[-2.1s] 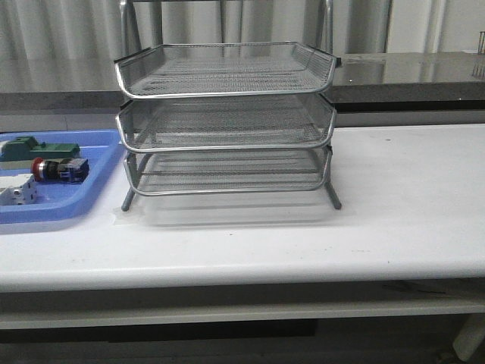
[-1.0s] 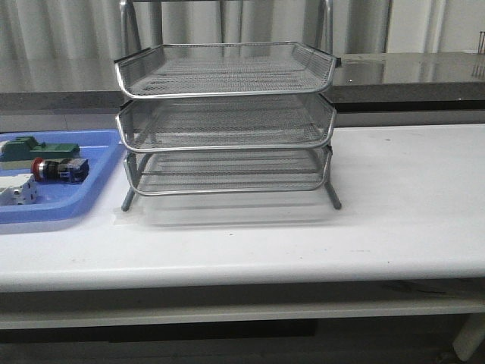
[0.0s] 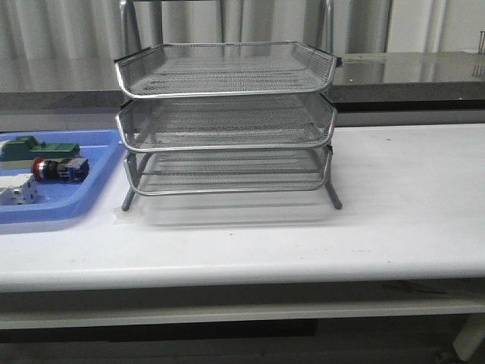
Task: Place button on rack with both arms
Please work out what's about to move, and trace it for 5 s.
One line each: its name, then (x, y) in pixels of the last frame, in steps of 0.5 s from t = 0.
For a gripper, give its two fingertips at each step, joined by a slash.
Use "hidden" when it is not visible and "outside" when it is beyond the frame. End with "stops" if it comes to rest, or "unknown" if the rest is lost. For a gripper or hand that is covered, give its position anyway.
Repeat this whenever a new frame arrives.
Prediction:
silver wire mesh tray: (226, 121) (226, 121) (226, 121) (226, 121) (226, 121) (226, 121) (226, 121) (225, 122) (224, 122) (222, 137) (222, 152)
robot's right gripper: outside outside outside (392, 95)/(428, 121) (331, 111)/(359, 133) (312, 128)/(337, 147) (308, 136)/(330, 152) (309, 137)/(317, 144) (307, 139)/(314, 146) (317, 154)/(326, 161) (339, 185)/(349, 192)

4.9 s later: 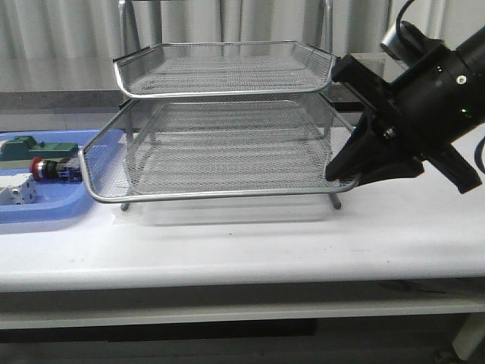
silver wire mesh tray: (221, 149) (224, 162) stops
robot's right gripper: (335, 179)/(344, 186) (351, 192)/(361, 200) (346, 189)/(380, 213) (388, 122)/(427, 143) outside outside outside outside outside outside outside

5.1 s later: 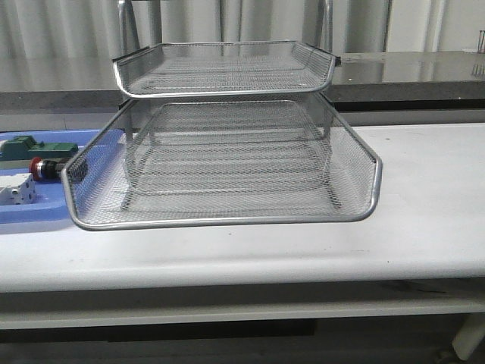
red push button switch: (60, 169) (60, 169) (60, 169) (60, 169) (60, 169) (60, 169) (60, 169) (60, 169) (60, 169) (58, 170) (54, 145)
robot's left gripper: outside outside outside outside (24, 92)/(46, 111) (49, 124)/(66, 142) (53, 151)/(67, 171) (56, 162)/(69, 182) (58, 166)/(71, 185) (61, 168)/(69, 180) (55, 141)/(62, 152)

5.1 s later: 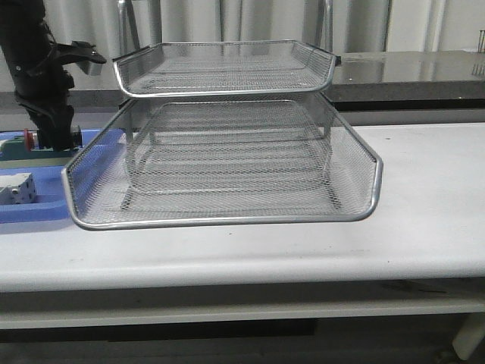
red push button switch: (53, 139) (45, 103) (21, 44) hidden hidden hidden (214, 129) (216, 142) (217, 154) stops
robot's left gripper: (55, 136)/(62, 146) (47, 98)/(57, 108) (11, 39)/(23, 49) outside outside (213, 91)/(222, 104) (228, 132)/(237, 146) (227, 138)/(240, 157) (235, 110)/(252, 126) outside outside

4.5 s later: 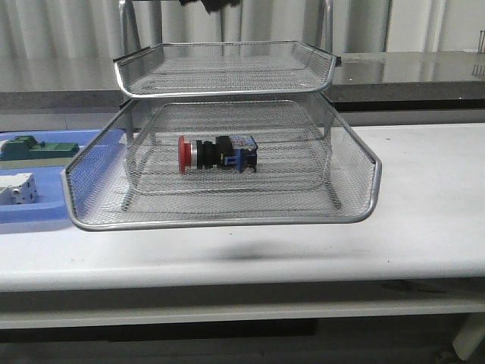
robot's right gripper: outside outside outside outside outside outside outside outside outside (334, 252)/(334, 252) (244, 276)/(244, 276)

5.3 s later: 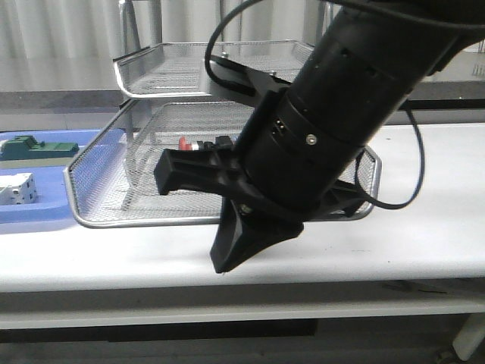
red push button switch: (217, 153) (220, 136) (221, 126) (222, 116) (222, 112) stops
silver wire mesh tray: (224, 162) (225, 145) (225, 134) (226, 124) (226, 120) stops
robot's right gripper: (219, 262)/(219, 262) (217, 219)/(217, 219) (247, 179)/(247, 179) (249, 158)/(249, 158) (252, 155)/(252, 155) (317, 100)/(317, 100) outside outside outside outside outside

